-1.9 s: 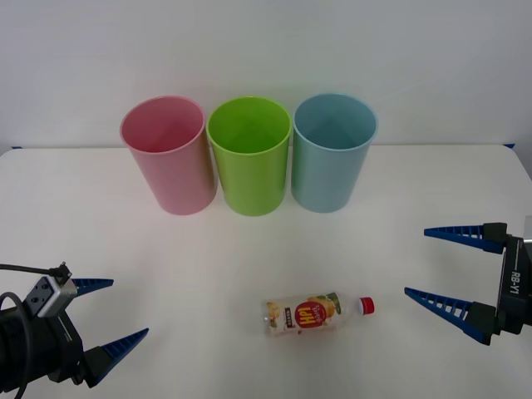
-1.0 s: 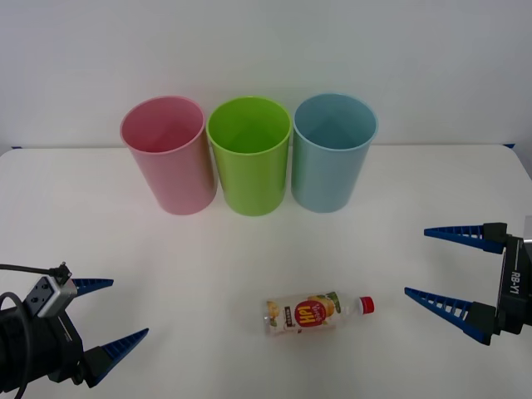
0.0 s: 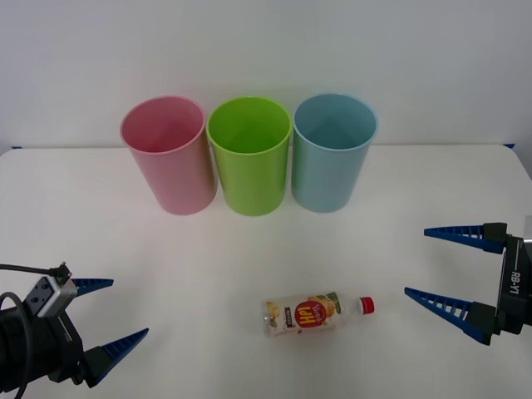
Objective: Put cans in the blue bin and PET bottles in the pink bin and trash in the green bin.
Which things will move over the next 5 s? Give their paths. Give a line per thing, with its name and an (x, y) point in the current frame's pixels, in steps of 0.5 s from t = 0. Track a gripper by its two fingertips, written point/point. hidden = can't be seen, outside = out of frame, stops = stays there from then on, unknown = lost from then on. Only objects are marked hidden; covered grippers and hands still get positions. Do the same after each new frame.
clear PET bottle with red cap: (317, 313) (317, 313) (317, 313) (317, 313) (317, 313) (317, 313) (317, 313) (317, 313) (317, 313) (317, 315) (314, 303)
robot's right gripper: (410, 289)/(427, 235) (406, 284)/(422, 225) (406, 303)/(413, 233) (382, 301)/(383, 232) (373, 313)/(371, 246) (359, 332)/(355, 267) (337, 336)/(335, 274) (317, 336)/(314, 278) (304, 340)/(302, 284) (301, 337)/(299, 285) (298, 309)/(298, 297)

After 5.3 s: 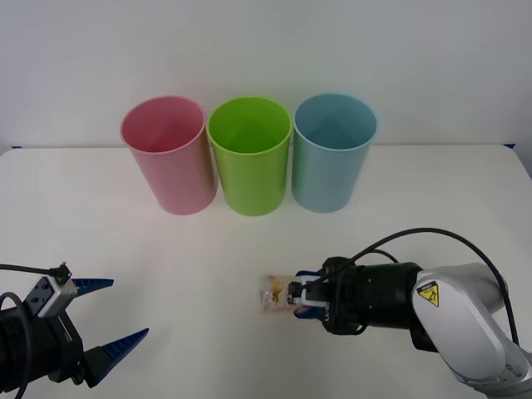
clear PET bottle with red cap: (313, 294) (324, 280) (321, 211) (259, 93) (187, 36) (150, 35) (152, 60) (155, 65) (155, 67) (171, 115) (183, 157)
robot's right gripper: (295, 299)/(295, 289) (313, 295)/(316, 282) (312, 213)/(318, 201) (241, 80)/(250, 71) (159, 8)/(171, 4) (117, 15)/(129, 12) (139, 52)/(149, 49) (142, 57)/(152, 53) (134, 60)/(159, 53) (118, 66)/(172, 48) (101, 41)/(157, 22)

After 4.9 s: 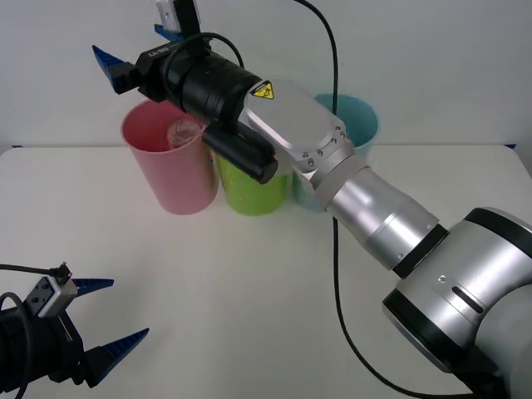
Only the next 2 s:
clear PET bottle with red cap: (185, 156) (171, 162) (166, 160) (171, 162) (176, 163)
robot's right gripper: (97, 46)/(153, 27) (169, 70)/(214, 42) (271, 166)/(297, 120) (351, 251)/(367, 200) (374, 270)/(388, 218)

